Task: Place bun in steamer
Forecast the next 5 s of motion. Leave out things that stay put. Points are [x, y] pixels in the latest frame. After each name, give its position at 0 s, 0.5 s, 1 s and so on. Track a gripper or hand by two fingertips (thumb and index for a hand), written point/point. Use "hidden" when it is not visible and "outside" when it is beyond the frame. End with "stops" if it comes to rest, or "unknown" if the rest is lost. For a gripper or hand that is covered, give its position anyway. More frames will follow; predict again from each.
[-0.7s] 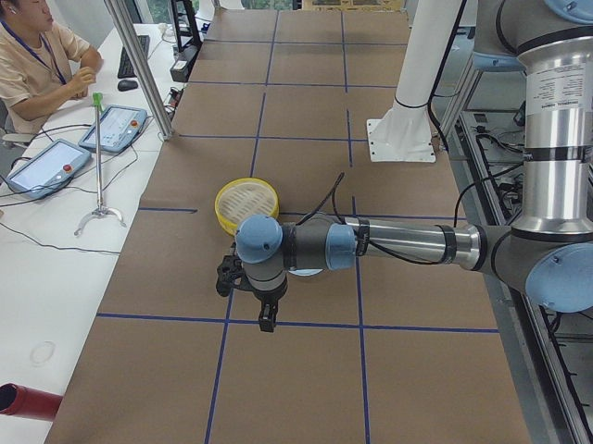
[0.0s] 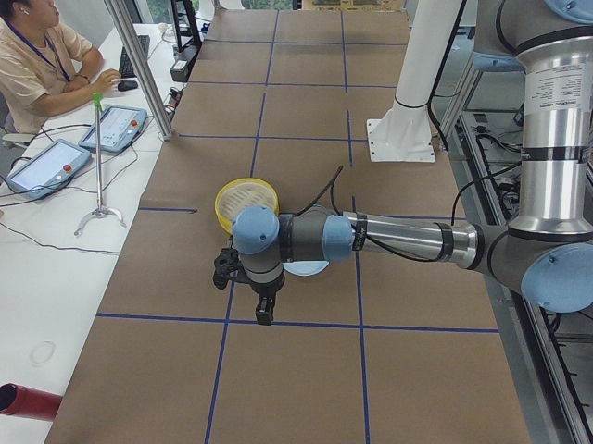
small white bun: hidden hidden [307, 255] [307, 255] [307, 255] [307, 255] [306, 254] [302, 238] [281, 223] [259, 208] [247, 201]
black robot gripper: [264, 324]/[266, 314] [269, 302]/[270, 293] [273, 280]/[275, 272] [290, 269]/[291, 261] [305, 264]/[306, 256] [307, 262]/[308, 255] [309, 259]/[309, 253] [305, 245]/[305, 238] [283, 229]/[284, 223] [261, 214]/[262, 207] [248, 207]/[249, 200]
human hand on the left: [113, 73]/[121, 76] [77, 58]/[82, 55] [41, 43]/[42, 34] [31, 39]/[32, 29] stops

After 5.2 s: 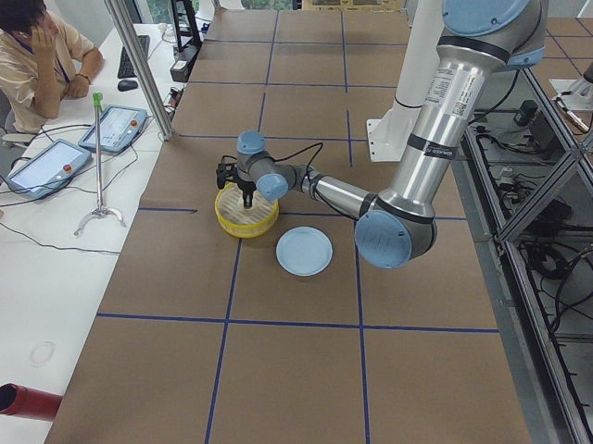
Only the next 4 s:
black robot gripper: [247, 208]/[248, 202] [248, 209]/[249, 201] [249, 210]/[250, 201] [241, 236]/[243, 227] [236, 262]/[239, 253] [260, 303]/[262, 294] [282, 341]/[283, 331] [288, 344]/[289, 334] [293, 347]/[294, 337]

